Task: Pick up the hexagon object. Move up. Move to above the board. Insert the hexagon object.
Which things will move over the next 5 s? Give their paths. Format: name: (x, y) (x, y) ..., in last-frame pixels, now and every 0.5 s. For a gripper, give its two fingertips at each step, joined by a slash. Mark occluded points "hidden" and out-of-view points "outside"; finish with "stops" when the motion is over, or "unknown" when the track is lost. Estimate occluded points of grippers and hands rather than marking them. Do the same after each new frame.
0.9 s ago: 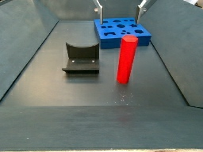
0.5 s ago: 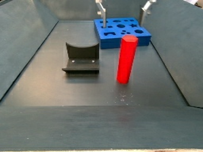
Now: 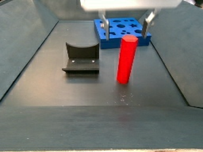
red hexagonal peg: (127, 59) (127, 59) (128, 59) (129, 59) (130, 59) (131, 48) (135, 32) (137, 20) (131, 11) (124, 5) (119, 1)
gripper: (110, 37)/(141, 36) (112, 53)/(142, 51) (124, 54)/(137, 54) (124, 56)/(137, 55) (125, 54)/(138, 53) (125, 45)/(139, 44) (131, 25)/(146, 24) outside outside outside outside

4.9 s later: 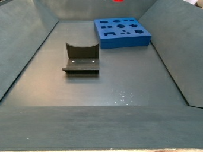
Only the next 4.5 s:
red hexagonal peg: (118, 1) (120, 1) (121, 1) (132, 9) (138, 13) (142, 15) (141, 15) (139, 16) (138, 17) (135, 22)
gripper: outside outside outside outside (135, 3)/(144, 2) (138, 6)/(147, 5) (139, 6)/(147, 5) (135, 7)/(144, 6) (134, 12)/(143, 11) (131, 18)/(140, 18)

